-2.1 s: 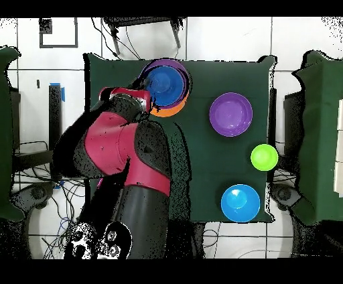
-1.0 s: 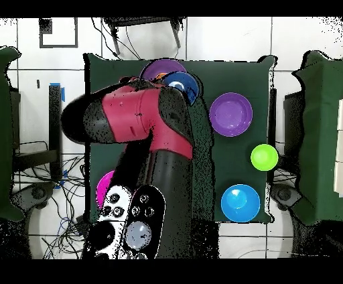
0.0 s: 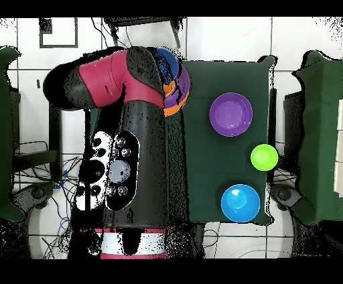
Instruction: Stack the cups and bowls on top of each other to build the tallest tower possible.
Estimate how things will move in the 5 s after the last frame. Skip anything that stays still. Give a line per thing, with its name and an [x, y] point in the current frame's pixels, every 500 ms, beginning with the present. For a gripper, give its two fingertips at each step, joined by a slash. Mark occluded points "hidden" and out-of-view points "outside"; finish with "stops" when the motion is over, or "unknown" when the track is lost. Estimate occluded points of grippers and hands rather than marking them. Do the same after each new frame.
dark blue bowl: [160, 65] [160, 63] [156, 65] [160, 68] [166, 76] [169, 84] [170, 85] [169, 83] [168, 81] [165, 78] [167, 82]
gripper: [142, 58]/[142, 58] [142, 56]/[142, 56] [137, 57]/[137, 57] [141, 60]/[141, 60] [149, 69]/[149, 69] [153, 78]/[153, 78] [152, 77]/[152, 77] [152, 76]/[152, 76] [150, 75]/[150, 75] [146, 72]/[146, 72] [151, 77]/[151, 77]

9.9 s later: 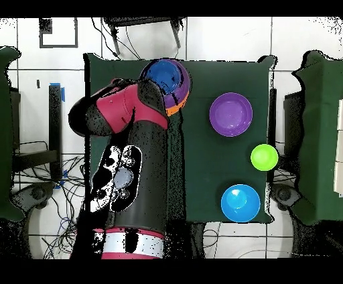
dark blue bowl: [162, 77] [159, 76] [159, 76] [162, 78] [170, 80] [166, 77] stops
gripper: [146, 77]/[146, 77] [143, 76]/[143, 76] [143, 76]/[143, 76] [146, 78]/[146, 78] [154, 79]/[154, 79] [150, 77]/[150, 77] [147, 75]/[147, 75] [146, 76]/[146, 76] stops

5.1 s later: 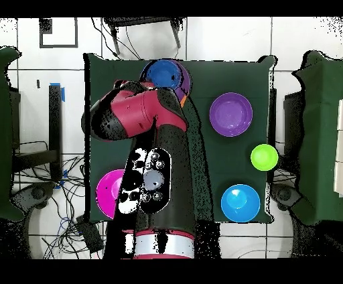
dark blue bowl: [164, 77] [167, 78] [169, 80] [169, 80] [165, 89] [163, 87] [161, 94] [154, 102] [159, 102] [167, 98] [173, 91]
gripper: [147, 78]/[147, 78] [150, 78]/[150, 78] [151, 81]/[151, 81] [153, 80]/[153, 80] [146, 84]/[158, 85] [142, 91]/[154, 92] [141, 90]/[153, 92] [141, 89]/[153, 90] [147, 89]/[159, 92] [151, 86]/[163, 89] [156, 85]/[156, 85]

